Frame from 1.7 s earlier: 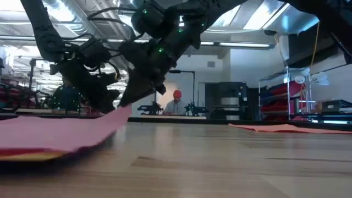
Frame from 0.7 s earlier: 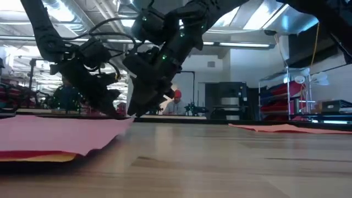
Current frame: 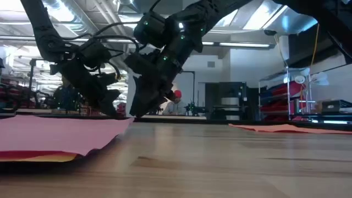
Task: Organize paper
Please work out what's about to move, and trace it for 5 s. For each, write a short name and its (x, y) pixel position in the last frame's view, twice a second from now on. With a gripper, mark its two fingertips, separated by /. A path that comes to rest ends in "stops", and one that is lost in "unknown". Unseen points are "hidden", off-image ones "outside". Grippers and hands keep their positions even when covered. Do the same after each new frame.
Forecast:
right gripper: (131, 115)/(138, 118) (133, 119)/(138, 121) (134, 123)/(138, 125) (131, 121)/(141, 125) (127, 117)/(136, 122) (132, 123)/(137, 125) (134, 123)/(143, 128) (137, 115)/(145, 121) (132, 107)/(138, 114) (126, 111)/(133, 118) (127, 120)/(132, 123)

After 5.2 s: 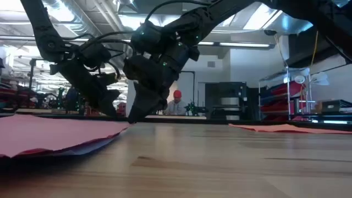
pink paper sheet: (52, 133) (59, 134) (106, 131) (154, 128) (201, 125) (209, 126) (207, 128) (204, 128) stops
red paper sheet: (52, 137) (58, 137) (106, 134) (153, 131) (200, 129) (208, 129) (206, 131) (203, 131) stops
yellow paper sheet: hidden (51, 140) (52, 138) (53, 136) (54, 134) stops
right gripper: (129, 123)/(132, 124) (137, 125)/(140, 126) (157, 118)/(160, 118) (178, 111)/(181, 111) (199, 104)/(201, 103) (204, 105)/(206, 111) (203, 108)/(206, 118) (196, 115)/(199, 113) (197, 122)/(201, 116) (201, 125)/(205, 121) (204, 127)/(207, 125)

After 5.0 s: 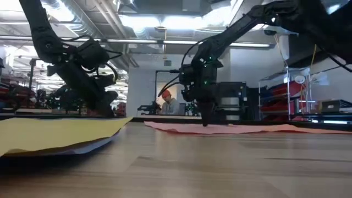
pink paper sheet: (203, 129) (203, 128) (203, 128) (203, 128) (205, 128) (208, 128) (209, 128) (208, 127) (204, 127) (199, 126) (196, 126)
red paper sheet: (202, 131) (202, 131) (202, 131) (202, 131) (204, 131) (207, 131) (208, 131) (207, 130) (203, 129) (199, 128) (195, 128)
left gripper: (113, 122)/(116, 121) (138, 102)/(140, 100) (144, 111)/(146, 109) (142, 118)/(144, 116) (146, 124)/(148, 122) (151, 125)/(154, 123) (162, 123)/(164, 121) (166, 124)/(168, 123) (163, 126)/(165, 124) (160, 126)/(162, 124) (157, 125)/(159, 124)
right gripper: (204, 127)/(207, 125) (202, 103)/(205, 102) (198, 85)/(201, 85) (209, 85)/(212, 86) (219, 94)/(222, 95) (225, 102)/(228, 103) (227, 103)/(229, 105) (227, 103)/(229, 105) (228, 109)/(231, 111) (230, 120)/(233, 122) (231, 129)/(235, 130)

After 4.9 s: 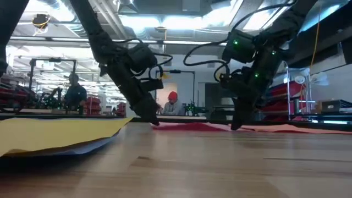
yellow paper sheet: (54, 133) (54, 133) (54, 133) (54, 133) (54, 133) (54, 133) (54, 133) (53, 133) (65, 132) (73, 131) (72, 130)
left gripper: (157, 125)/(159, 124) (156, 125)/(158, 124) (153, 120)/(156, 119) (132, 107)/(135, 105) (130, 111)/(134, 108) (123, 119)/(130, 117) (127, 122)/(133, 119) (128, 123)/(132, 121) (124, 120)/(127, 119) (114, 120)/(118, 120) (104, 125)/(107, 125)

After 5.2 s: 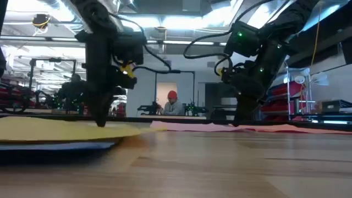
yellow paper sheet: (71, 130) (71, 127) (71, 125) (71, 125) (73, 125) (81, 125) (96, 123) (99, 123) (99, 123) (97, 123) (95, 123)
left gripper: (100, 127)/(103, 127) (102, 125)/(105, 124) (108, 122)/(111, 122) (101, 117)/(105, 117) (82, 117)/(86, 117) (73, 122)/(76, 122) (84, 120)/(87, 120) (75, 119)/(79, 119) (62, 119)/(66, 118) (70, 119)/(74, 118) (79, 118)/(83, 118)

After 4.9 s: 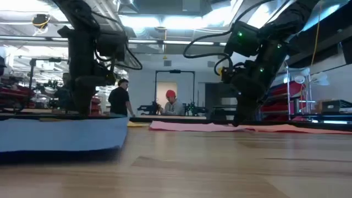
yellow paper sheet: (97, 123) (86, 123) hidden hidden hidden hidden hidden hidden (91, 123) (102, 124) (102, 124)
left gripper: (83, 117)/(87, 117) (62, 124)/(66, 123) (52, 123)/(57, 122) (66, 122)/(71, 122) (81, 122)/(85, 121) (90, 122)/(94, 122) (97, 123)/(101, 123) (97, 120)/(100, 119) (100, 124)/(104, 123) (107, 121)/(111, 121) (88, 120)/(92, 119)

